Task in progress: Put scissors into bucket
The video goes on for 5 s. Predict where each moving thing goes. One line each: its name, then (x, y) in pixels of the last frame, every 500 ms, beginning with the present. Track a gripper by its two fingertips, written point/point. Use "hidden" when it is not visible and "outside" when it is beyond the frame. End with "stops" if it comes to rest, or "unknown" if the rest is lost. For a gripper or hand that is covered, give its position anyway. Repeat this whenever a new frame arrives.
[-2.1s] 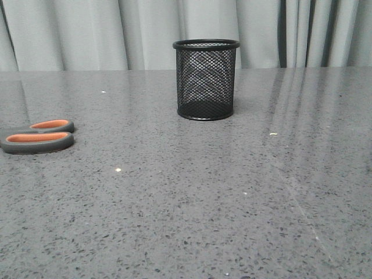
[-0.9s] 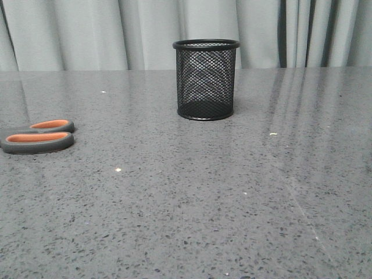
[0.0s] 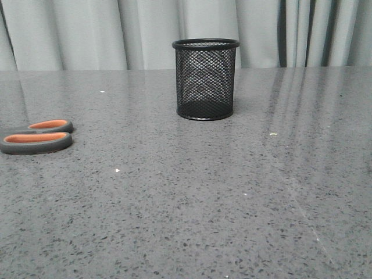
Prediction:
robot's left gripper: outside outside outside outside outside outside outside outside outside outside (9, 71)/outside

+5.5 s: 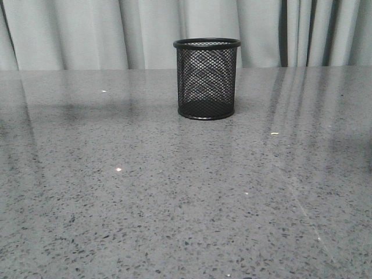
grey and orange scissors: hidden hidden hidden hidden hidden hidden hidden (219, 9) (239, 16) (243, 22) (242, 29)

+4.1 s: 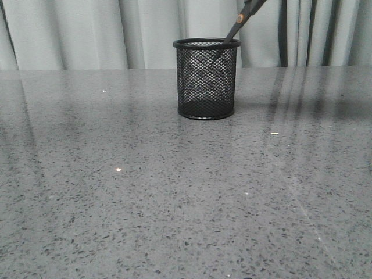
grey and orange scissors: (243, 17) (243, 24) (242, 30) (238, 36) (234, 41) stops

